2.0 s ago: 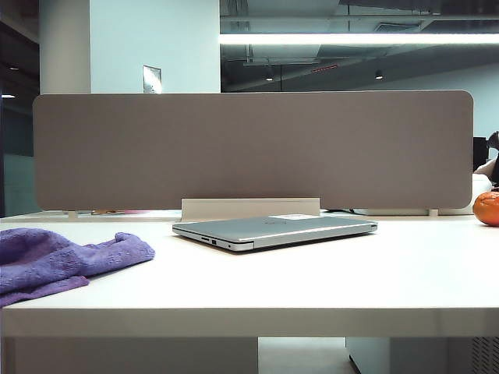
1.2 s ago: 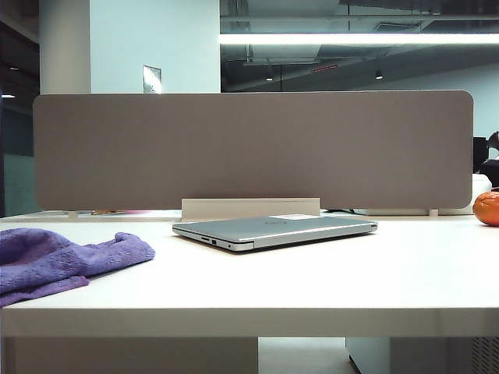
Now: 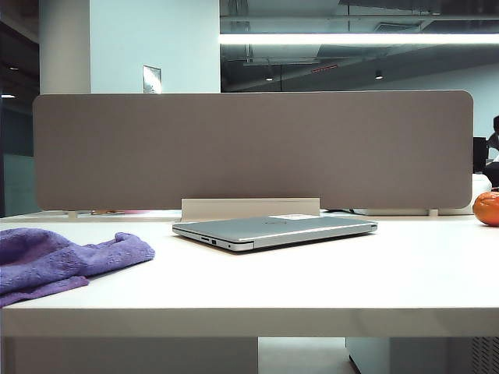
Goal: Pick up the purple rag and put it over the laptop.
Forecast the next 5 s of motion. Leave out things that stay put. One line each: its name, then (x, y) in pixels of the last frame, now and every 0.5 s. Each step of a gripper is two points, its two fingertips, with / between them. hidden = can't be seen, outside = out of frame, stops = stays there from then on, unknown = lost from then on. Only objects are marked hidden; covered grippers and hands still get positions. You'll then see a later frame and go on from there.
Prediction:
purple rag: (62, 263) (62, 263) (62, 263) (62, 263) (62, 263) (62, 263) (62, 262) (62, 262) (67, 257) (122, 216) (177, 158)
robot's left gripper: outside outside outside outside (55, 182)/(57, 182) (26, 222)/(57, 215) (8, 246)/(64, 234) (26, 271)/(78, 270) (46, 270)/(49, 270) (114, 181)/(116, 181) (151, 104)/(153, 103)

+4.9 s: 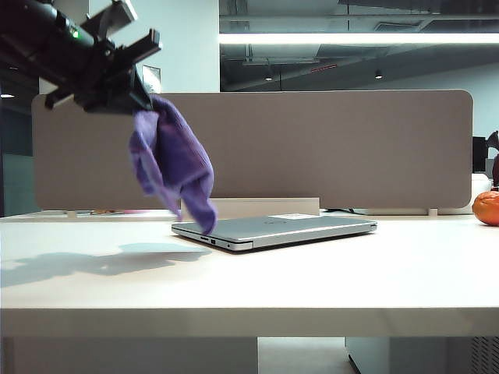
purple rag: (174, 158) (192, 157) (240, 158) (260, 183) (268, 199) (269, 205) (267, 211) stops
robot's left gripper: (152, 113)/(154, 112) (176, 111)/(178, 110) (229, 116)/(231, 116) (253, 141)/(254, 140) (241, 176)/(263, 171) (228, 190)/(264, 182) (218, 206)/(259, 197) (219, 173)/(257, 159) (206, 139)/(216, 137) (176, 90)/(178, 90) (157, 26)/(159, 26)

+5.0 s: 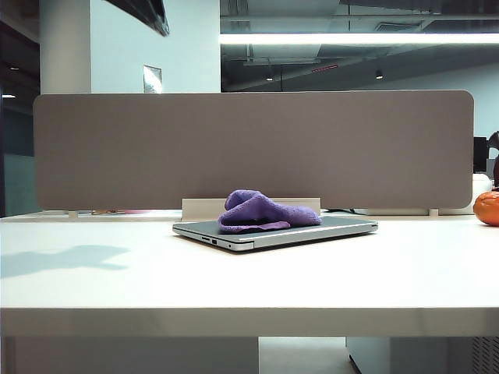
robot's left gripper: (160, 31)/(161, 30) outside outside outside outside outside outside outside outside outside outside

